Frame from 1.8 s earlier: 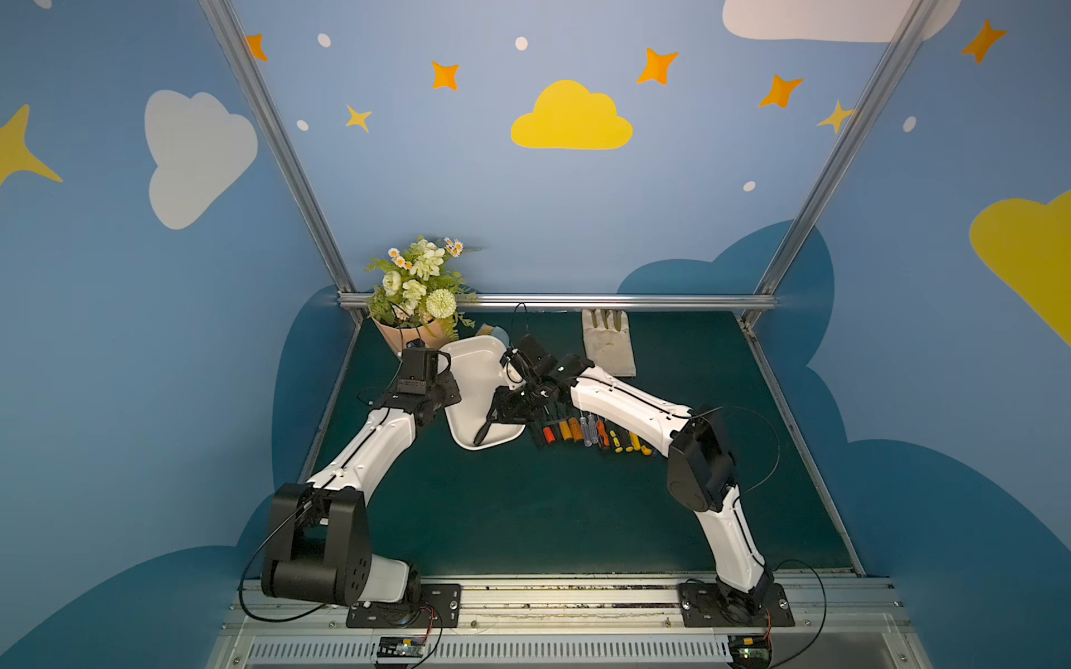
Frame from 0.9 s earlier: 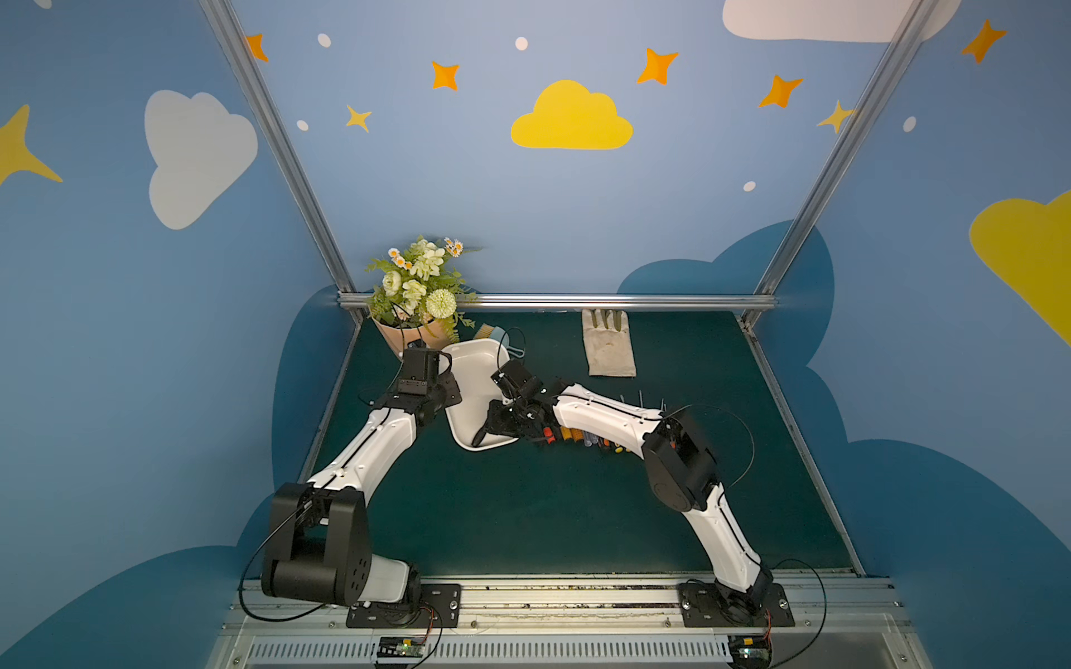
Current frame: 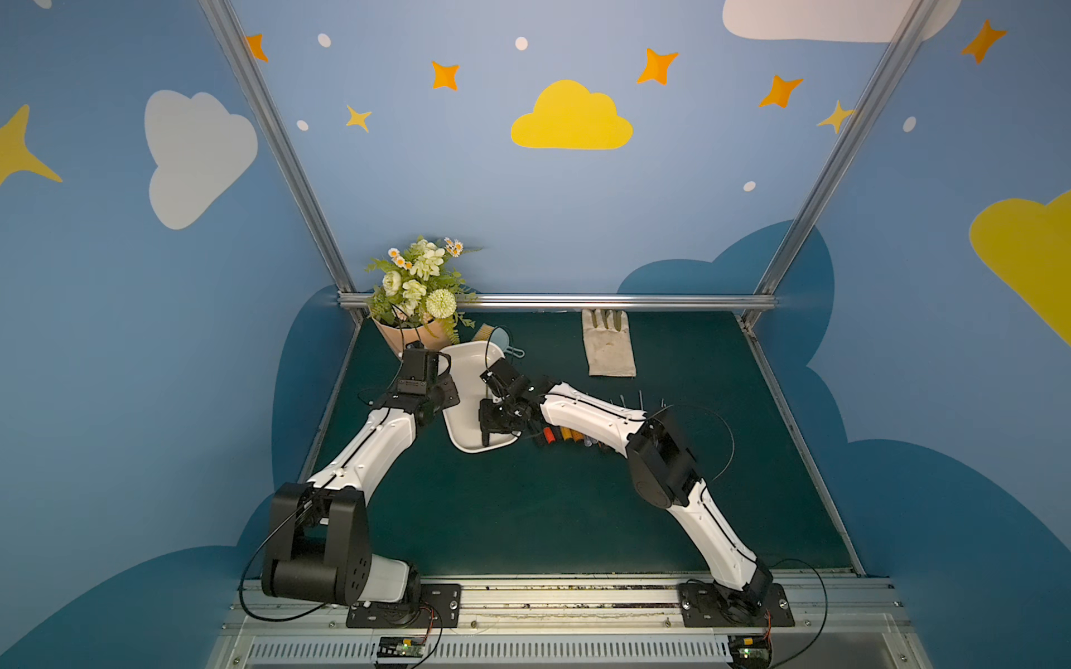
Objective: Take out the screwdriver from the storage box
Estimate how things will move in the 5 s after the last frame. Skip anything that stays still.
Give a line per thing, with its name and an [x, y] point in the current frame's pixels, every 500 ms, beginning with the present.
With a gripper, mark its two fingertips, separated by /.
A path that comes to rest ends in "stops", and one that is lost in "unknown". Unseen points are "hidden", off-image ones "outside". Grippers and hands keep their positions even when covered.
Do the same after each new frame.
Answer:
white storage box: [479, 396] [479, 395] [477, 394] [470, 391] [458, 387] [451, 384] stops
black-handled screwdriver: [485, 423] [485, 420] [486, 412] [498, 395] [517, 393] [522, 412] [519, 425] stops
robot's left gripper: [442, 389]/[444, 388] [441, 389]/[442, 389] [439, 390]/[440, 389] [431, 389]/[433, 389] [417, 386]/[419, 385] [409, 384]/[411, 383] stops
robot's right gripper: [482, 425]/[486, 426] [482, 425]/[485, 425] [479, 421]/[482, 420] [491, 397]/[494, 397] [520, 398]/[523, 397] [519, 424]/[522, 423] [518, 432]/[522, 431] [528, 429]/[531, 428] stops

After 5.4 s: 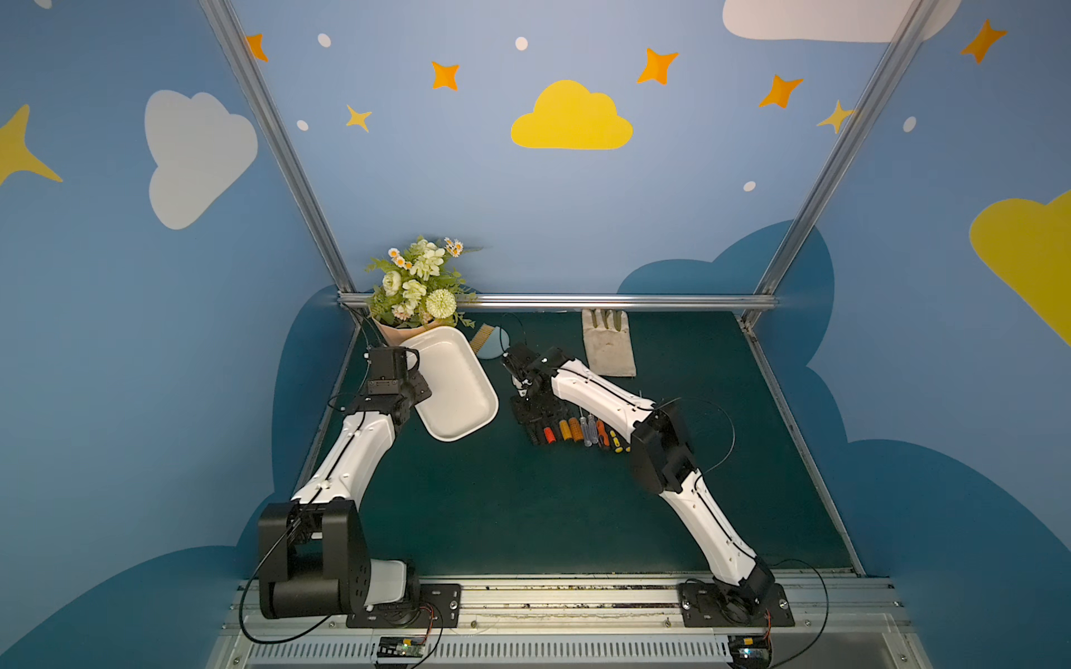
white storage box: [450, 383] [452, 386] [462, 396] [467, 411] [470, 404] stops
robot's left gripper: [409, 385]/[410, 384] [410, 386]/[411, 386] [424, 388]/[425, 388] [432, 402]/[433, 402] [440, 389]/[441, 389] [440, 388]/[443, 387] [428, 387]/[450, 381] [406, 386]/[447, 375] [393, 413]/[437, 403] [389, 419]/[433, 411] [395, 422]/[437, 415]
robot's right gripper: [524, 422]/[533, 419] [543, 380]/[553, 377] [622, 381]/[634, 378] [655, 387]/[668, 387] [658, 391]/[671, 391] [657, 392]/[669, 393] [653, 397]/[665, 398] [658, 397]/[670, 399] [677, 404]/[709, 409] [681, 416]/[721, 417] [681, 410]/[720, 409]

